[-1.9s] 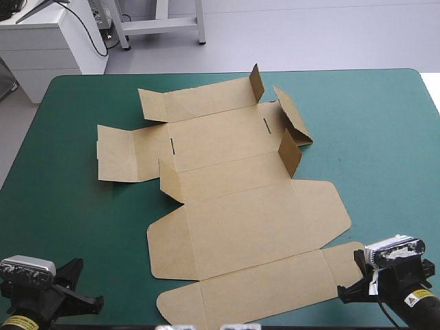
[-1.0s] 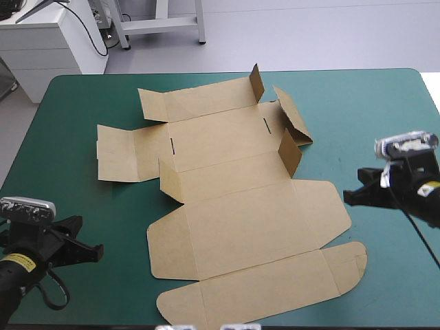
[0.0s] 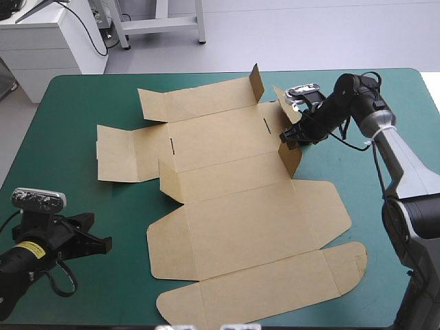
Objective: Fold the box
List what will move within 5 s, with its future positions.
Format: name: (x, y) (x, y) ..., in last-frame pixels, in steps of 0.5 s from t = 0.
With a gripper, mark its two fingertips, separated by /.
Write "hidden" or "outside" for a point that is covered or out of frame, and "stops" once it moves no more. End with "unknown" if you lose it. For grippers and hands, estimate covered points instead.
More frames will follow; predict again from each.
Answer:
brown cardboard box: (232, 199) (232, 199) (238, 201) (232, 208) (227, 211) (224, 213) (221, 214) stops
left gripper: (91, 213)/(94, 215) (91, 213)/(94, 215) (91, 213)/(94, 215) (92, 216)/(95, 218) (92, 218)/(95, 220) (92, 219)/(95, 221) (92, 220)/(95, 222) (92, 221)/(95, 223) (94, 218)/(97, 220) (85, 195)/(87, 198) (69, 186)/(71, 190)
right gripper: (287, 149)/(298, 142) (289, 153)/(297, 149) (288, 154)/(293, 153) (267, 146)/(270, 144) (251, 144)/(253, 142) (238, 145)/(239, 142) (224, 146)/(225, 143) (223, 144)/(224, 136) (238, 131)/(244, 119) (305, 121)/(316, 114) (328, 141)/(342, 137)

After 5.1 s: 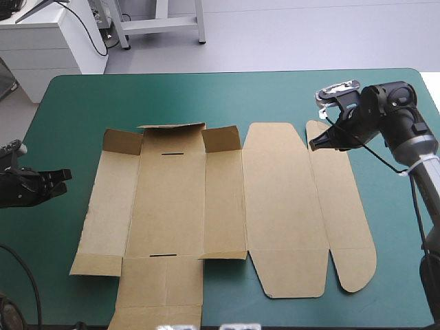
brown cardboard box: (221, 215) (221, 215) (221, 215) (221, 215) (221, 215) (223, 215) (225, 215) (225, 216) (229, 216) (235, 215) (238, 212)
left gripper: (65, 185)/(67, 190) (74, 186)/(75, 192) (87, 196)/(77, 206) (102, 203)/(85, 215) (118, 204)/(102, 215) (126, 209)/(116, 216) (130, 214)/(127, 218) (126, 217)/(123, 219) (146, 186)/(144, 189) (175, 143)/(173, 147) (197, 114)/(195, 118)
right gripper: (332, 147)/(346, 144) (329, 144)/(343, 141) (327, 142)/(340, 140) (326, 142)/(339, 140) (325, 142)/(339, 140) (325, 143)/(339, 140) (325, 144)/(339, 141) (326, 145)/(340, 142) (335, 139)/(350, 136) (348, 130)/(365, 128) (356, 124)/(374, 122)

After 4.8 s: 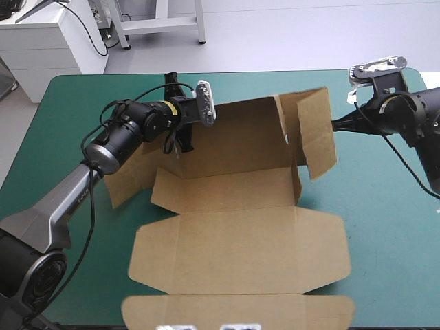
brown cardboard box: (239, 214) (237, 207) (236, 205) (234, 208) (234, 208) (234, 208) (233, 209) (232, 209) (227, 212) stops
left gripper: (195, 114)/(193, 119) (201, 112)/(200, 117) (207, 114)/(206, 119) (212, 118)/(212, 123) stops
right gripper: (357, 124)/(375, 122) (355, 124)/(373, 121) (352, 123)/(370, 121) (345, 120)/(363, 118) (335, 112)/(352, 111) (326, 107)/(343, 106) (329, 115)/(342, 113) (329, 126)/(337, 122) (320, 133)/(328, 128) (337, 129)/(345, 124) (330, 134)/(338, 129)

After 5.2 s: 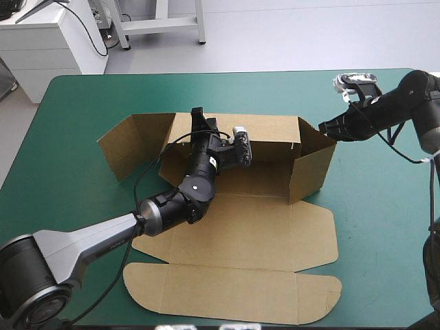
left gripper: (211, 120)/(211, 126) (213, 120)/(212, 126) (214, 120)/(213, 126) (214, 120)/(214, 125) (214, 119)/(214, 124) (214, 118)/(214, 123) (213, 117)/(212, 123) (208, 117)/(208, 122) (211, 118)/(211, 130) (221, 121)/(221, 143) (232, 130)/(232, 153)
right gripper: (327, 137)/(335, 131) (320, 151)/(325, 144) (313, 161)/(318, 156) (305, 171)/(311, 167) (292, 173)/(300, 170) (284, 158)/(297, 154) (284, 149)/(301, 145) (277, 148)/(297, 142) (274, 149)/(288, 144) (276, 149)/(282, 147) (280, 142)/(285, 141)

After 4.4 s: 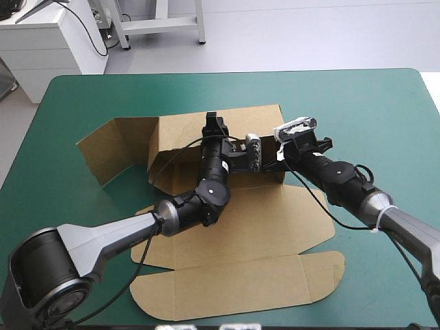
brown cardboard box: (218, 208) (225, 204) (231, 200) (236, 196) (233, 199) (242, 205) (278, 228) (264, 222) (241, 213) (245, 213) (243, 207)
left gripper: (219, 119)/(219, 141) (230, 128)/(230, 151) (241, 138)/(241, 161) (205, 120)/(218, 129) (88, 109)/(140, 124) (40, 119)/(94, 129) (43, 124)/(94, 132) (56, 135)/(84, 144) (63, 152)/(68, 155) (67, 154)/(70, 157) (70, 159)/(73, 161)
right gripper: (276, 150)/(281, 148) (279, 144)/(285, 142) (283, 137)/(288, 136) (289, 135)/(294, 134) (287, 134)/(291, 133) (294, 136)/(299, 134) (314, 144)/(318, 142) (315, 139)/(320, 138) (297, 139)/(302, 137) (287, 137)/(293, 135) (284, 112)/(296, 111)

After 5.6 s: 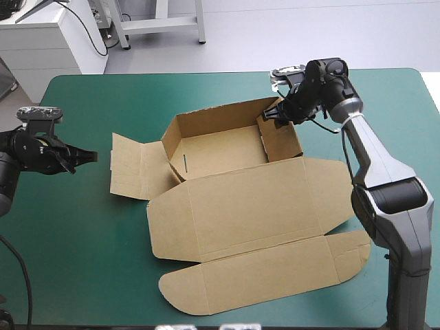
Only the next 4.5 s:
brown cardboard box: (242, 205) (242, 205) (245, 207) (247, 206) (242, 181) (235, 162) (226, 156) (221, 163) (225, 166) (218, 174)
left gripper: (72, 162)/(74, 164) (72, 162)/(74, 164) (72, 161)/(74, 164) (73, 158)/(75, 161) (82, 146)/(84, 151) (91, 131)/(92, 135) (102, 116)/(103, 121) (115, 110)/(116, 115) (119, 115)/(121, 121) (122, 119)/(123, 124)
right gripper: (276, 127)/(294, 124) (282, 132)/(289, 130) (282, 138)/(288, 136) (284, 140)/(289, 138) (296, 119)/(300, 118) (299, 102)/(304, 101) (291, 93)/(296, 92) (275, 95)/(280, 93) (271, 96)/(276, 93) (258, 103)/(263, 101)

